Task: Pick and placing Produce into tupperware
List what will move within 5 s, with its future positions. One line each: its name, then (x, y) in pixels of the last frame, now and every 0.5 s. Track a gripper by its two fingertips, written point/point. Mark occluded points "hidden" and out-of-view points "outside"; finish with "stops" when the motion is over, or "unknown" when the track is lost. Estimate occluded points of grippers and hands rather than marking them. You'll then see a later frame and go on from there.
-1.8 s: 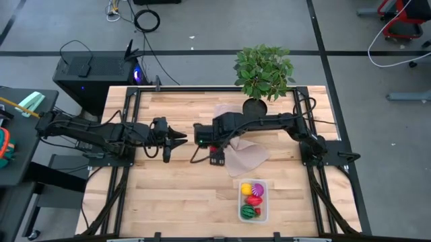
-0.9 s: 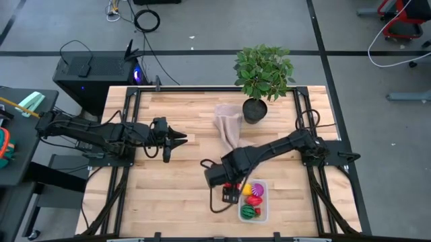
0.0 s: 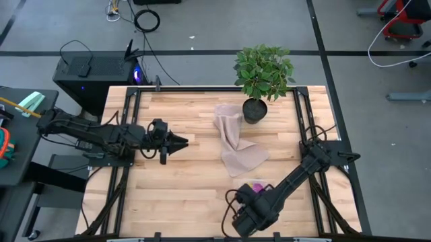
robot's left gripper: (189, 140)/(189, 144) (187, 147)/(187, 151) (187, 151)/(187, 155) (187, 154)/(186, 158) (187, 155)/(185, 160) (184, 148)/(184, 151) (180, 124)/(180, 125) (129, 102)/(129, 102) (90, 105)/(90, 105) (135, 125)/(135, 125) (167, 143)/(167, 143)
robot's right gripper: (247, 210)/(258, 200) (244, 199)/(259, 197) (244, 198)/(259, 196) (243, 199)/(262, 198) (225, 201)/(226, 201) (243, 191)/(243, 190) (234, 149)/(234, 149) (232, 138)/(232, 138) (224, 136)/(224, 136) stops

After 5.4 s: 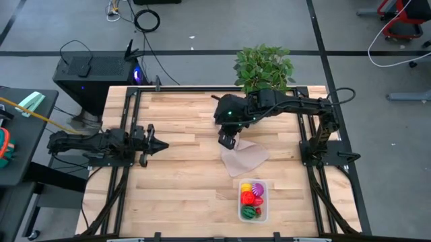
robot's right gripper: (220, 133)/(220, 133) (182, 102)/(182, 102) (221, 98)/(221, 98) (276, 106)/(276, 106) (281, 120)/(281, 120) (276, 125)/(276, 125) (272, 128)/(272, 128) (282, 122)/(282, 122) (273, 133)/(273, 133) (268, 142)/(268, 142) (268, 142)/(268, 141)

